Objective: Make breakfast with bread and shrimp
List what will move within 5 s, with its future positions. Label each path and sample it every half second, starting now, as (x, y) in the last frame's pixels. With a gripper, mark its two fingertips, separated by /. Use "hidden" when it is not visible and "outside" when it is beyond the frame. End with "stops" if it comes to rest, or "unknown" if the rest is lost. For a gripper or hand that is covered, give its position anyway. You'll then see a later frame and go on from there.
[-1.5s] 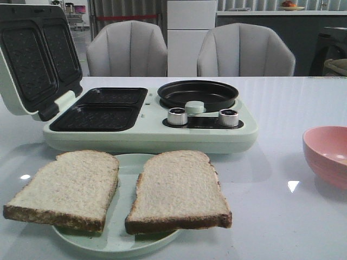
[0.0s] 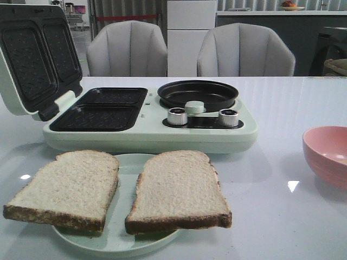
bread slice: (66, 189) (66, 189) (66, 189) (66, 189) (66, 189) (66, 189) (66, 188) (68, 183) (66, 151) (87, 68) (108, 53)
robot's left gripper: outside outside outside outside outside (19, 172)/(22, 225) (37, 176)/(34, 218) (37, 187)/(35, 206) (19, 141)/(20, 157) (11, 14)/(15, 31) (62, 5)/(66, 17)

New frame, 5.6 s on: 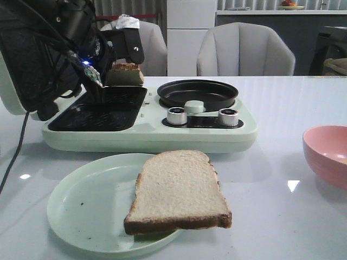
bread slice: (120, 75) (121, 85) (120, 89) stops
bread slice: (178, 192) (178, 192) (178, 192) (178, 192) (178, 192) (178, 192) (178, 192) (178, 192) (178, 192) (176, 194) (166, 168)
robot's left gripper: (95, 52)/(98, 60) (98, 53)/(105, 74) (87, 46)/(95, 70) (63, 28)/(73, 56) (56, 50)/(80, 78) outside outside stops
robot's right gripper: outside outside outside outside outside outside outside (326, 114)/outside (219, 181)/(253, 200) (191, 170)/(220, 186) (194, 177)/(209, 185)

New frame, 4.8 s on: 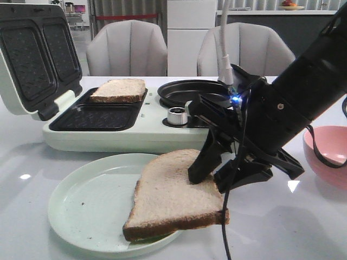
bread slice: (175, 196) (150, 121) (125, 49) (96, 85) (99, 103) (100, 106) stops
robot's right gripper: (192, 177)/(212, 188) (189, 129)/(203, 139) (140, 25)/(153, 37) (109, 71)/(123, 82) (122, 58)/(148, 76) (196, 19)/(234, 23) outside outside stops

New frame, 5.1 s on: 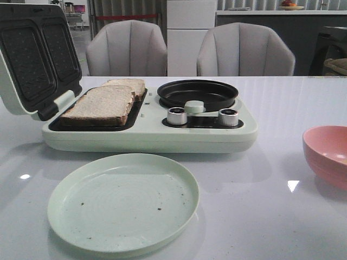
mint green sandwich maker lid: (37, 60) (38, 60) (60, 59) (88, 84) (99, 95) stops
pink bowl: (332, 156) (332, 156) (332, 156) (332, 156) (332, 156) (332, 156) (332, 156) (332, 156) (332, 156) (329, 155) (298, 120)
shrimp: hidden hidden hidden hidden hidden hidden hidden hidden hidden (342, 160) (306, 131)
robot's left gripper: outside outside (25, 14)/(30, 9) outside outside stops

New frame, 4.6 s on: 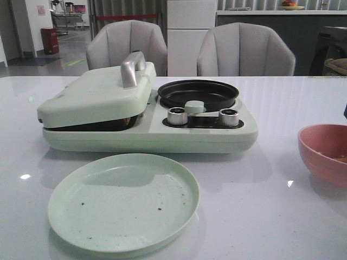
pink bowl: (328, 154) (289, 109) (250, 64) (218, 24) (219, 6) (211, 31) (227, 9) (293, 59) (335, 111) (334, 144) (334, 148)
shrimp: (342, 160) (295, 122) (249, 84) (211, 49) (209, 23) (180, 87) (175, 98) stops
shrimp: hidden hidden hidden (222, 49) (220, 22) (199, 85) hidden hidden hidden hidden hidden

